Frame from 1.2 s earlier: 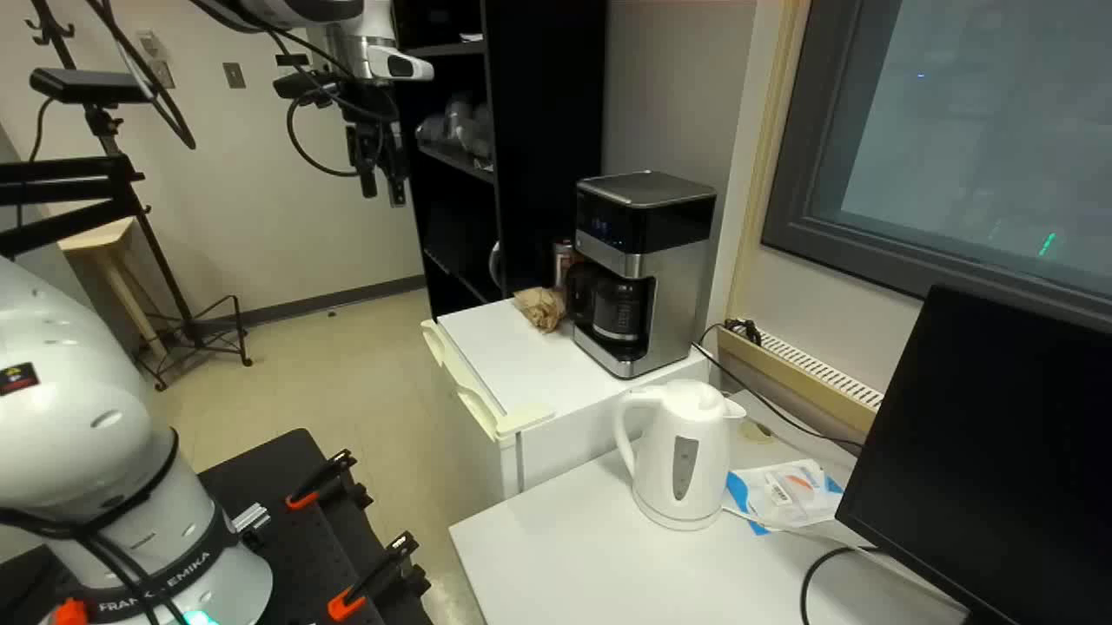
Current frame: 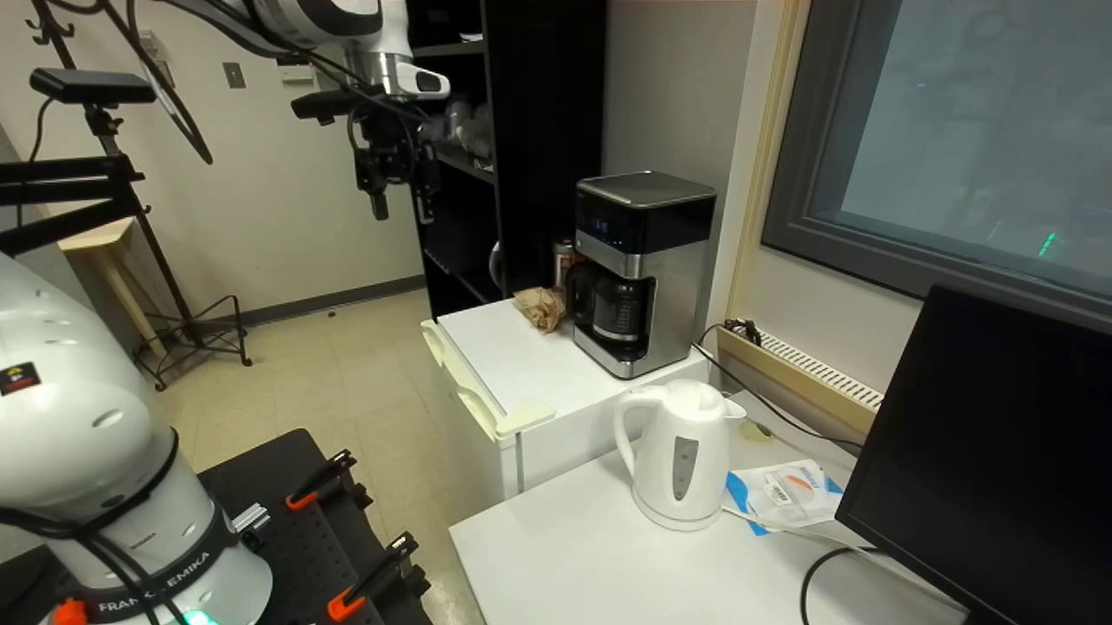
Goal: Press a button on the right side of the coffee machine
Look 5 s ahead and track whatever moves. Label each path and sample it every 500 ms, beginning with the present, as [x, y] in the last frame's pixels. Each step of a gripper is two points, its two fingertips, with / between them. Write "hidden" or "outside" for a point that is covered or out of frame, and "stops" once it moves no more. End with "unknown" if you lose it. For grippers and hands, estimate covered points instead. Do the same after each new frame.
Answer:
gripper: [428, 222]/[388, 221] [468, 237]/[424, 249] [504, 242]/[491, 251] [535, 223]/[534, 225] [554, 213]/[554, 214] [577, 230]/[577, 231] [592, 247]/[591, 248] [603, 250]/[602, 251] [610, 254]/[609, 255] [608, 257]/[607, 258] [593, 248]/[592, 249]

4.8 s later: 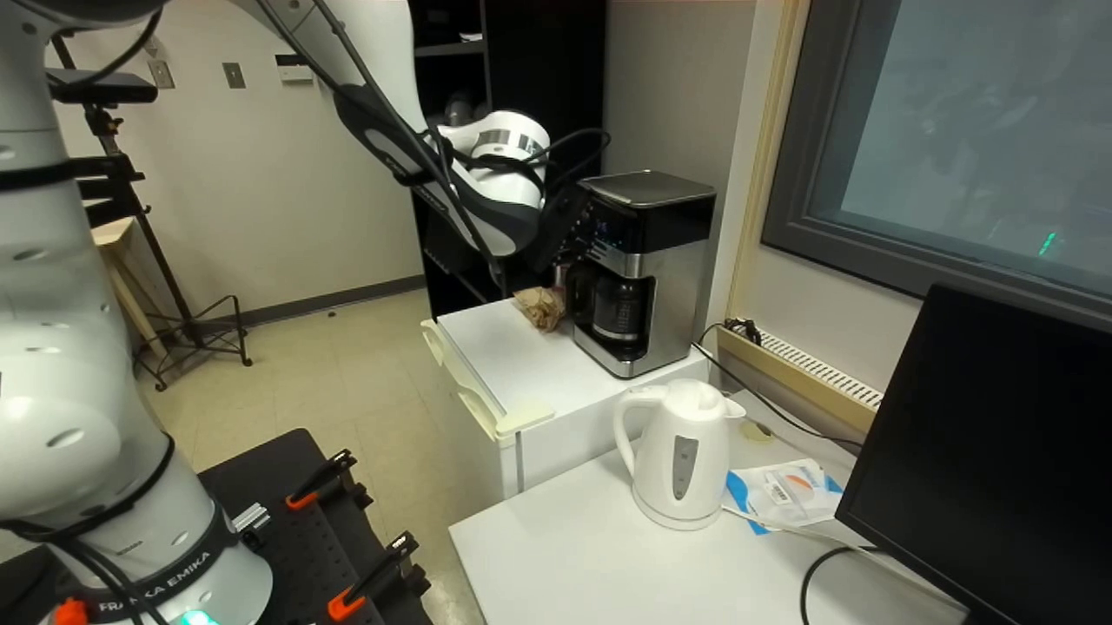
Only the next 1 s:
gripper: [603, 254]/[602, 255] [573, 242]/[573, 243] [540, 246]/[539, 246]

